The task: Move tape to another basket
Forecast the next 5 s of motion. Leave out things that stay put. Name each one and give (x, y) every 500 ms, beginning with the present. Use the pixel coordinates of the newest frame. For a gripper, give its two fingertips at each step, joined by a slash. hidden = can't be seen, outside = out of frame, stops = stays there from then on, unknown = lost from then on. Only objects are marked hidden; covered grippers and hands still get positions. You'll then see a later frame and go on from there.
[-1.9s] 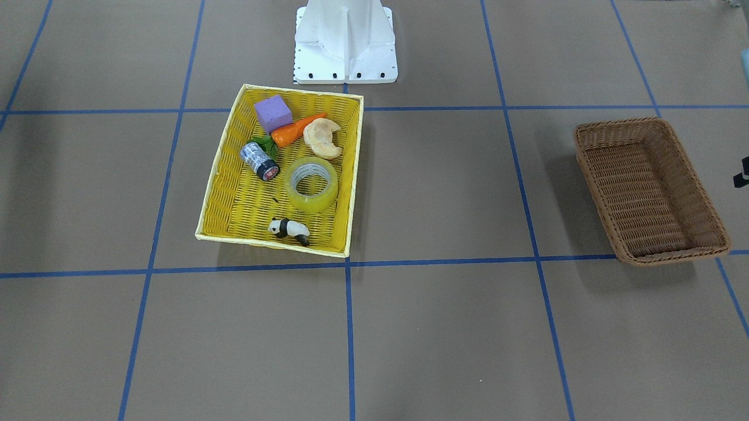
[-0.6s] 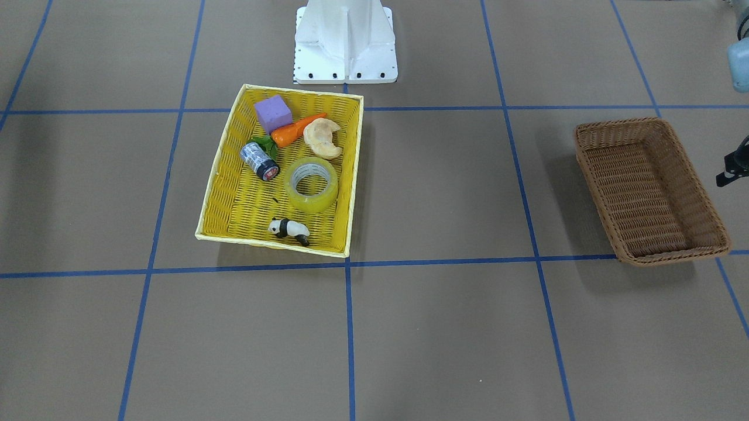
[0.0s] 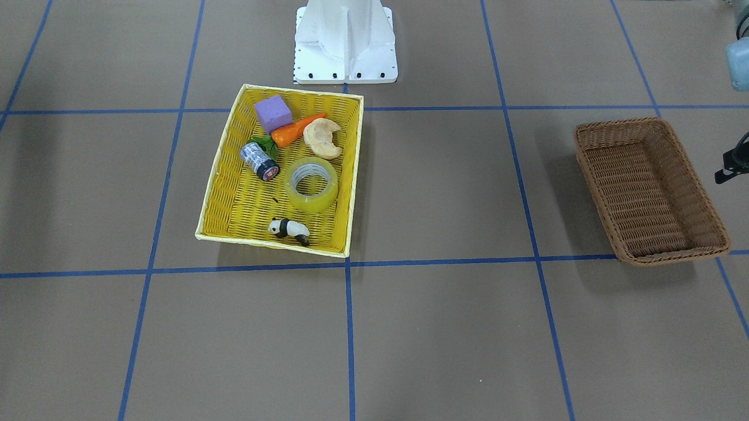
robot's right gripper: outside outside outside (32, 160)/outside (170, 169)/(126, 183) (271, 158)/(229, 169) (298, 164)/(261, 171) (300, 171)/(265, 177) (307, 177)/(274, 183) (309, 183)/(278, 189) (304, 187)/(285, 190)

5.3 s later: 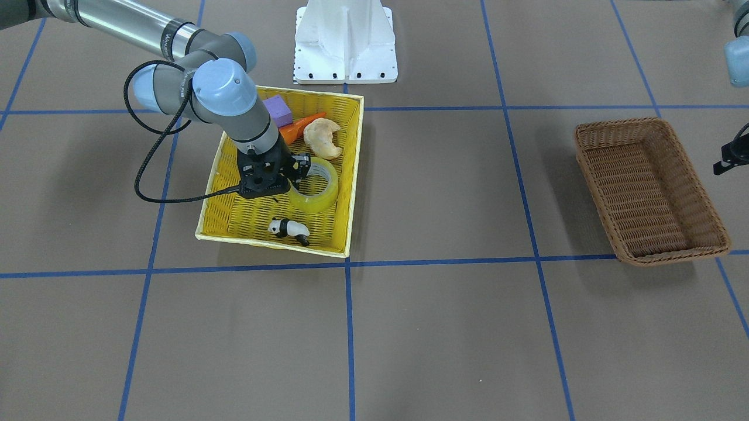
yellow tape roll: (312, 184) (321, 167) (337, 154) (362, 120) (390, 81) (400, 69) (401, 65) (400, 60) (406, 51) (409, 48) (411, 49)
robot's left gripper: outside/(717, 170) outside/(709, 168) (716, 184)/(678, 169) (666, 179)/(636, 163) (583, 161)/(554, 139) (536, 142)/(508, 117) (457, 124)/(445, 99) (445, 93)/(444, 67) (429, 69)/(433, 39) (425, 57)/(430, 28) (421, 49)/(426, 22)
robot's right gripper: (302, 184)/(293, 186) (304, 170)/(295, 171) (325, 153)/(317, 155) (356, 113)/(350, 118) (383, 89)/(379, 95) (397, 81)/(393, 87) (395, 76)/(392, 82) (391, 75)/(389, 80) (400, 61)/(399, 66) (406, 59)/(405, 64) (409, 61)/(407, 66)

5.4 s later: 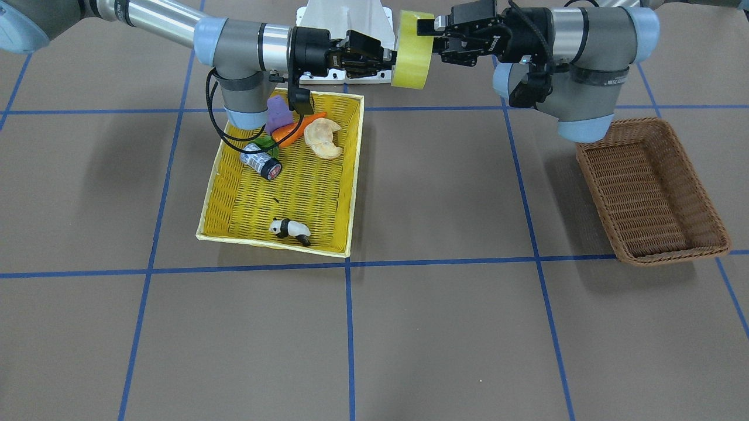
yellow tape roll: (413, 49) (415, 50) (450, 69) (488, 90) (532, 114) (608, 153) (672, 186) (677, 190) (682, 195) (665, 191) (638, 184)
robot's left gripper: (418, 46)/(422, 22) (417, 38)/(418, 30) (419, 37)/(420, 29) (437, 48)/(439, 40) (529, 101)/(531, 92) (611, 154)/(610, 147) (664, 181)/(658, 176) (684, 195)/(676, 192) (669, 194)/(662, 194) (631, 185)/(624, 186) (616, 184)/(609, 185)
robot's right gripper: (410, 60)/(409, 64) (410, 60)/(409, 66) (394, 55)/(392, 72) (357, 74)/(357, 98) (325, 115)/(314, 144) (235, 180)/(215, 207) (134, 226)/(99, 246) (58, 238)/(10, 259) (33, 235)/outside (36, 232)/outside (43, 229)/outside

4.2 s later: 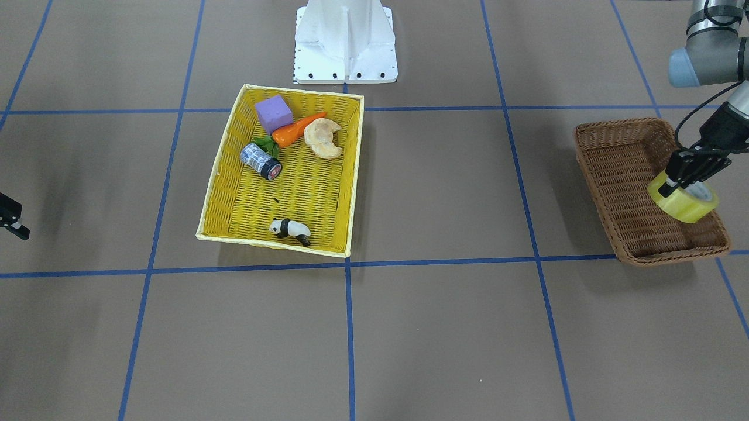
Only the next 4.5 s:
yellow tape roll: (683, 196) (657, 189) (632, 182) stops
robot's left gripper: (657, 192)/(649, 192) (624, 184)/(616, 185) (617, 183)/(609, 184) (636, 181)/(610, 183) (665, 173)/(631, 172) (712, 166)/(671, 157) outside/(734, 148) outside/(742, 148) stops
robot's right gripper: (32, 234)/outside (38, 231)/outside (44, 228)/outside (47, 227)/(1, 248) (37, 226)/outside outside outside outside outside outside

